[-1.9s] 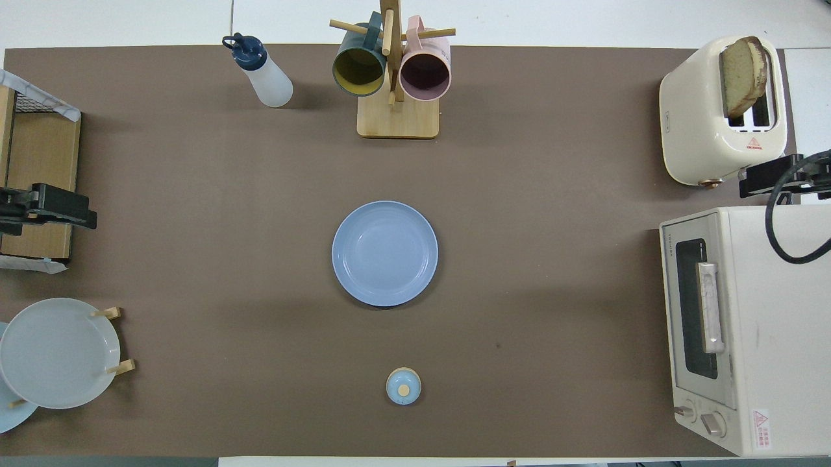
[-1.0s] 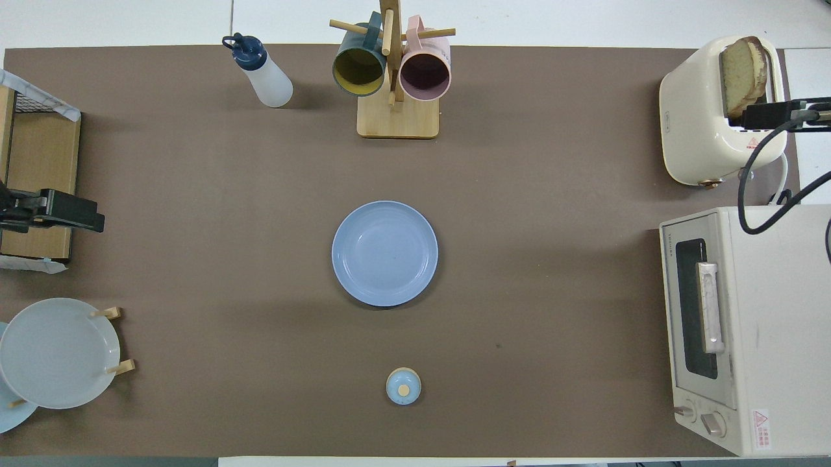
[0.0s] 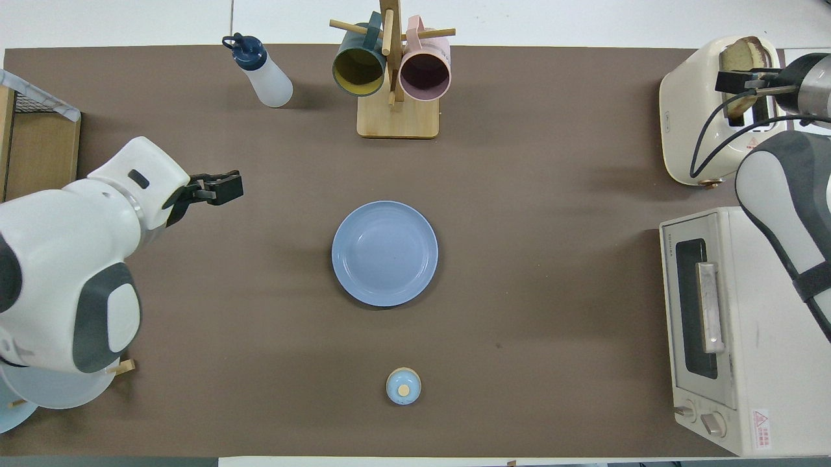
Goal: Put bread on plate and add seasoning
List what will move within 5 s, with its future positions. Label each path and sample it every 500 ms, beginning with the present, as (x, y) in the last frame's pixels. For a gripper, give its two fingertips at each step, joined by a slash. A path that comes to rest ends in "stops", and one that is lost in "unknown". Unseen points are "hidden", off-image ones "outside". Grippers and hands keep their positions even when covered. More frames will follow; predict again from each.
slice of bread: (743, 77) (744, 77) (749, 77) (642, 105) (438, 200) (372, 242) (370, 259) (380, 259) (388, 258) (395, 251) (397, 253)
seasoning bottle with blue cap: (264, 74) (264, 74) (264, 74) (264, 74) (264, 73) (264, 73) (266, 70) (254, 65) (219, 65) (188, 115) (216, 228)
robot's left gripper: (233, 173)/(177, 172) (282, 150)/(235, 148) (279, 109)/(233, 114) (279, 79)/(233, 85) (281, 76)/(235, 81) (289, 77)/(244, 81) (284, 67)/(257, 69) (264, 61)/(240, 63) (236, 69)/(210, 64) (200, 138)/(177, 119) (221, 250)/(208, 224)
robot's right gripper: (783, 72)/(722, 74) (762, 78)/(741, 81) (771, 61)/(765, 62) (621, 106)/(616, 108) (437, 196)/(432, 196) (374, 241)/(369, 241) (373, 259)/(369, 259) (401, 260)/(397, 259) (407, 260)/(403, 260) (427, 251)/(405, 249) (436, 235)/(385, 226)

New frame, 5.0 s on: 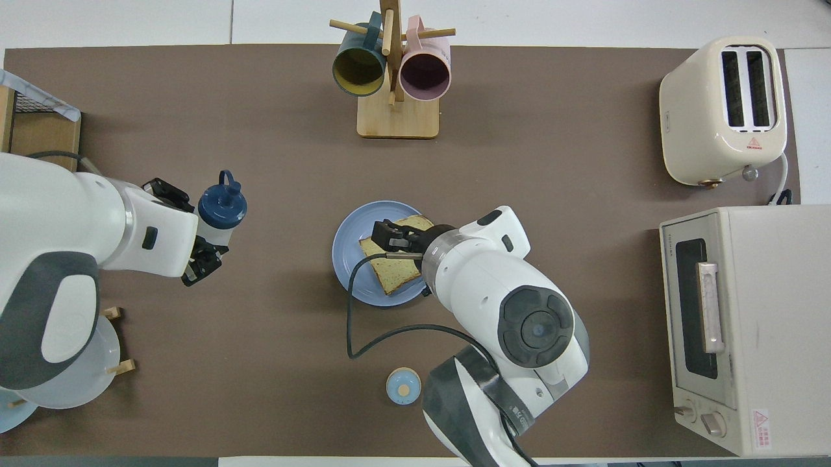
seasoning bottle with blue cap: (216, 227) (236, 256) (243, 266) stops
robot's left gripper: (220, 246)/(206, 220) (244, 288)/(235, 261) stops
robot's right gripper: (437, 234)/(386, 226) (397, 252)/(342, 228) (303, 276)/(259, 264) (294, 256)/(258, 246) (292, 249)/(258, 240) (289, 249)/(261, 241) (284, 249)/(262, 243) (275, 259)/(253, 254) (278, 250)/(260, 245) (274, 253)/(259, 249) (276, 240)/(270, 238)

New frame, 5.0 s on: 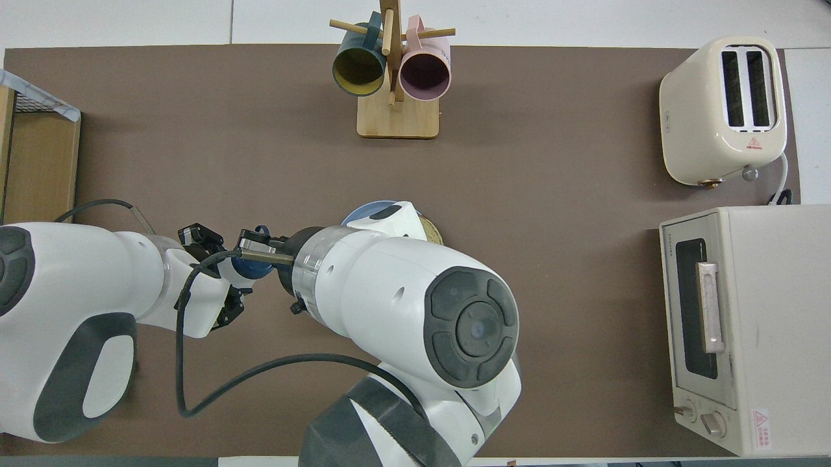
seasoning bottle with blue cap: (243, 267) (245, 263) (248, 261) (286, 239) (319, 220) (313, 226) (321, 228) (330, 228) (303, 210) (333, 227) (294, 205)
robot's left gripper: (245, 287)/(236, 260) (246, 287)/(237, 259) (246, 284)/(236, 256) (275, 250)/(265, 224) (304, 241)/(300, 215) (292, 233)/(292, 207) (299, 230)/(308, 205) (320, 237)/(330, 213) (280, 209)/(289, 184) (331, 239)/(342, 215) (273, 207)/(278, 181)
robot's right gripper: (275, 241)/(270, 240) (293, 199)/(284, 194) (423, 196)/(375, 172) (668, 206)/(602, 194) (765, 216)/(693, 207) (781, 222)/(710, 217) (802, 218)/(732, 213) (824, 218)/(754, 213) stops

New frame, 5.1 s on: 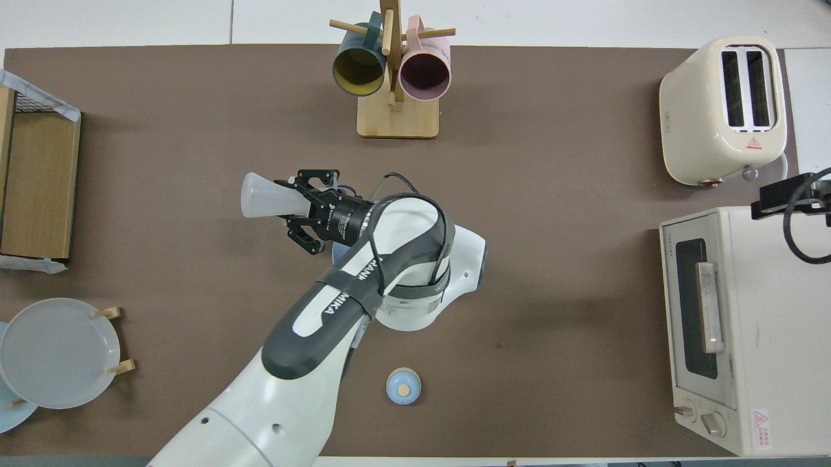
seasoning bottle with blue cap: (288, 201) (258, 155) (253, 126) (249, 97) (245, 69) (253, 66) (263, 68) stops
robot's left gripper: (271, 207)/(275, 182) (223, 186)/(200, 160) (216, 112)/(187, 100) (247, 81)/(222, 76) (264, 65)/(241, 62) (267, 59)/(245, 56) (281, 67)/(259, 62) (286, 72)/(259, 66) (294, 93)/(252, 85) (287, 144)/(243, 136) (270, 158)/(212, 154)

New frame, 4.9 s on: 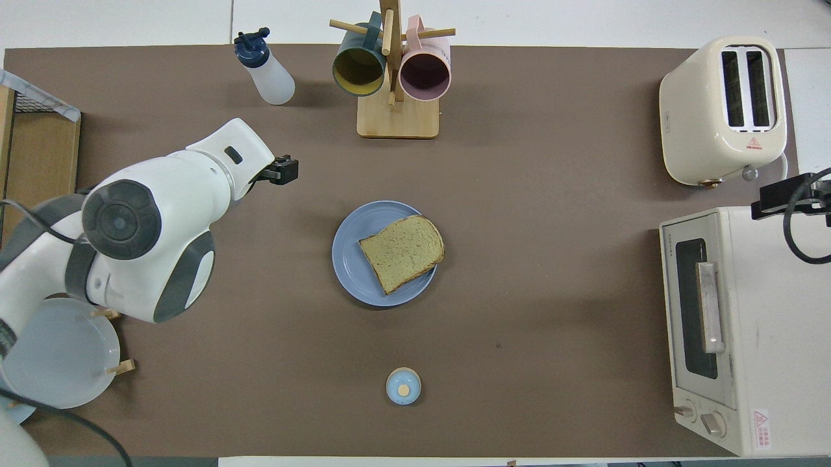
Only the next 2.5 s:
robot's left gripper: (283, 158)/(229, 152) (180, 177)/(108, 172) (44, 228)/outside (30, 205)/outside (51, 199)/outside (57, 200)/outside

